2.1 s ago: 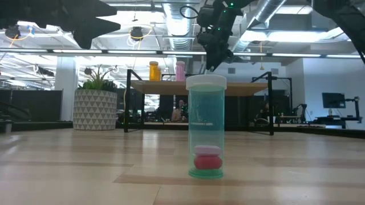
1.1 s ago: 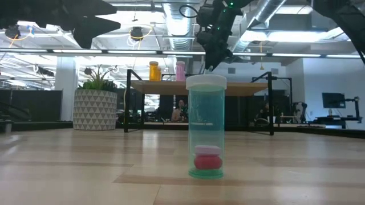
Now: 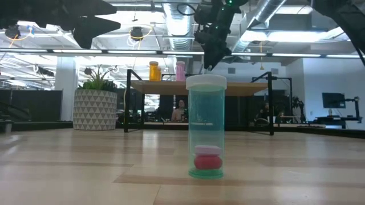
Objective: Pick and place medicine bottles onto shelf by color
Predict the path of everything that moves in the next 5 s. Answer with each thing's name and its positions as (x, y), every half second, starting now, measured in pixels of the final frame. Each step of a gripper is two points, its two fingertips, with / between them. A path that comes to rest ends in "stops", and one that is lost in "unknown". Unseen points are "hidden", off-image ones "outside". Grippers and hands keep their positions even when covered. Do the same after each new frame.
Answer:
green medicine bottle: (207, 74) (209, 75) hidden hidden hidden (194, 6) (184, 1) hidden (179, 1) (181, 2) (184, 5)
robot's left gripper: (120, 25)/(116, 12) (120, 25)/(116, 12) (120, 25)/(116, 12) (120, 25)/(116, 12) (128, 6)/outside outside (176, 2)/outside outside (172, 0)/outside (172, 9)/outside (172, 10)/outside
robot's right gripper: (205, 69)/(210, 71) (207, 70)/(212, 72) (207, 83)/(212, 85) (212, 67)/(216, 69) (212, 12)/(214, 20) (208, 3)/(208, 14) outside/(202, 4) outside/(202, 4) outside/(201, 4) outside/(197, 2) outside/(190, 6)

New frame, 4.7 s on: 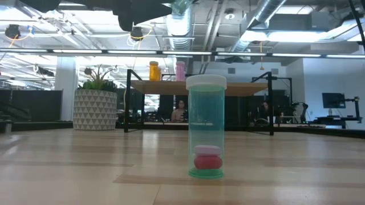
green medicine bottle: (182, 3) (185, 7) (187, 10) (184, 6) (182, 7) (192, 22) (195, 45) (201, 65) (208, 67) (213, 73) (206, 78)
robot's left gripper: (172, 10)/outside (172, 10)/outside (172, 8)/outside (168, 19)/(174, 10) (169, 21)/(174, 13) (164, 16)/(169, 9) (133, 6)/outside (122, 11)/(122, 1) (122, 17)/(122, 7) (123, 19)/(124, 9) (124, 22)/(125, 14)
robot's right gripper: outside/(194, 3) outside/(186, 5) (192, 1)/(193, 12) outside/(191, 8) outside/(182, 6) (188, 13)/(190, 22) (191, 40)/(194, 44) (196, 63)/(200, 67) (205, 58)/(209, 62) (209, 64)/(213, 67) (204, 72)/(208, 75)

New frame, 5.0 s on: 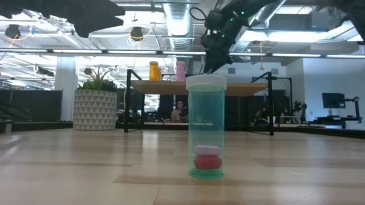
green bottle with red and pink pills: (206, 126) (206, 126) (206, 126) (206, 126) (206, 126) (206, 126) (206, 126) (206, 126) (206, 126) (206, 126) (208, 116)
robot's left gripper: (124, 22)/(125, 14) (124, 23)/(125, 15) (124, 23)/(125, 15) (124, 23)/(125, 15) (124, 23)/(125, 14) (126, 13)/(125, 1) (126, 9)/outside stops
robot's right gripper: (204, 72)/(208, 75) (202, 78)/(206, 79) (200, 76)/(204, 78) (210, 64)/(216, 67) (210, 11)/(213, 21) outside outside/(202, 37) (212, 37)/(205, 71) (219, 68)/(211, 90) (218, 71)/(211, 91) (214, 78)/(209, 94)

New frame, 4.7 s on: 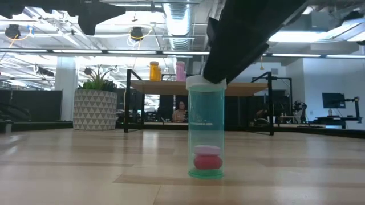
green bottle with red and pink pills: (206, 126) (208, 110) (210, 93) (208, 64) (205, 38) (208, 56) (210, 61) (211, 66) (209, 72) (206, 76) (206, 77)
robot's right gripper: (217, 76)/(211, 94) (214, 80)/(210, 93) (215, 79)/(211, 89) (206, 8)/(205, 18) (205, 28)/(207, 32) (209, 47)/(211, 50) (211, 49)/(213, 52) (213, 54)/(215, 57) (207, 70)/(209, 72) stops

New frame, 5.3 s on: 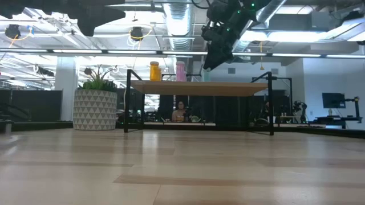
robot's left gripper: (125, 14)/(124, 2) (125, 14)/(124, 2) (125, 14)/(124, 2) (125, 14)/(124, 2) (126, 13)/(124, 0) (126, 7)/outside outside (123, 7)/outside outside outside outside
robot's right gripper: (204, 69)/(207, 71) (203, 68)/(206, 71) (202, 67)/(206, 70) (207, 67)/(212, 71) (219, 37)/(223, 44) (264, 23)/(266, 39) (316, 53)/(319, 73) (324, 73)/(340, 93) (360, 37)/outside outside outside

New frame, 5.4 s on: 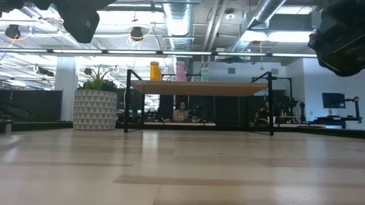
green medicine bottle: hidden hidden (229, 50) (204, 24) (204, 51) (204, 69) (204, 72) stops
robot's left gripper: outside outside outside (117, 6)/outside (118, 7)/outside (129, 17)/outside stops
robot's right gripper: outside outside (218, 47)/(228, 59) (196, 24)/(203, 30) (199, 50)/(203, 53) (197, 71)/(202, 73) (199, 73)/(205, 75) (200, 79)/(207, 80) (200, 77)/(209, 79) (215, 60)/(223, 64) (267, 31)/(269, 46)

